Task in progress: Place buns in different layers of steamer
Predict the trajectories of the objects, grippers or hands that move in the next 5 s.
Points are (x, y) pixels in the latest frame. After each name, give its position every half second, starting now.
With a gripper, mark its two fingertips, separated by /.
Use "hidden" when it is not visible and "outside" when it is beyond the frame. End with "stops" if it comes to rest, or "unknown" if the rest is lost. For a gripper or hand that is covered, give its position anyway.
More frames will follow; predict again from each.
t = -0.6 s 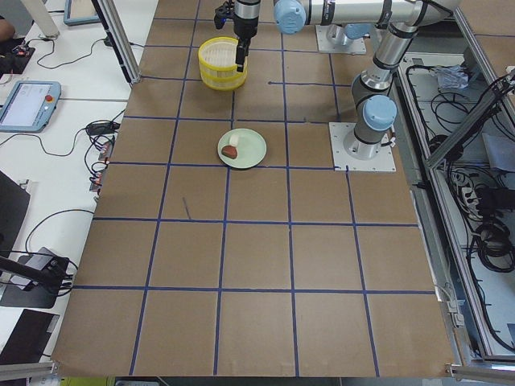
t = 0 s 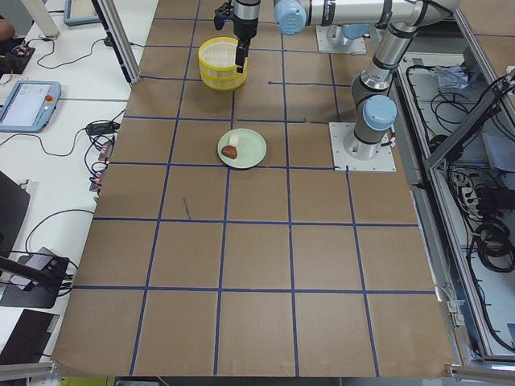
white bun: (234, 140) (234, 140) (234, 140) (233, 138) (226, 131) (219, 124) (216, 99) (215, 70) (216, 55) hidden hidden
yellow steamer layer: (223, 58) (223, 58) (223, 58) (223, 57) (223, 55) (223, 53) (223, 35) (225, 17) (226, 15) (223, 23) (221, 31)
right gripper: (240, 72)/(241, 64) (237, 98)/(239, 90) (235, 123)/(236, 116) (231, 141)/(233, 135) (226, 133)/(228, 128) (220, 125)/(222, 120) (218, 99)/(220, 94) (217, 70)/(220, 66) (218, 59)/(220, 55) (216, 78)/(218, 73) (214, 97)/(216, 90)
left gripper: outside outside outside (225, 40)/(225, 36) (225, 38)/(225, 34) (225, 36)/(225, 33) outside outside outside outside (223, 15)/(223, 12)

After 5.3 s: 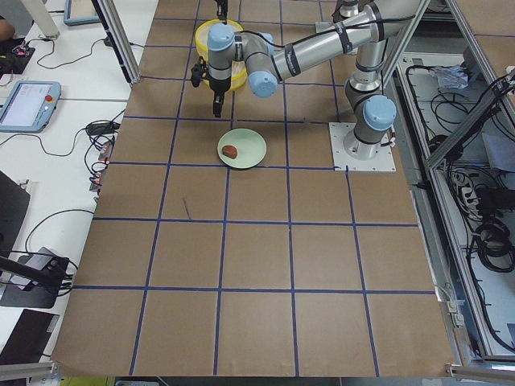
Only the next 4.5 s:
brown bun: (229, 151) (229, 151) (229, 151) (226, 130) (223, 101) (219, 73) (218, 45) (221, 46) stops
yellow steamer layer: (219, 41) (220, 48) (222, 55) stops
right gripper: (217, 117)/(219, 110) (222, 134)/(223, 127) (226, 151)/(228, 143) (226, 133)/(228, 126) (225, 105)/(227, 98) (223, 76)/(226, 71) (222, 48)/(224, 43) (222, 50)/(224, 44) (224, 56)/(226, 48) (226, 64)/(228, 55)
left gripper: (223, 23)/(223, 20) (224, 31)/(224, 27) (226, 39)/(225, 34) outside outside outside outside outside outside outside

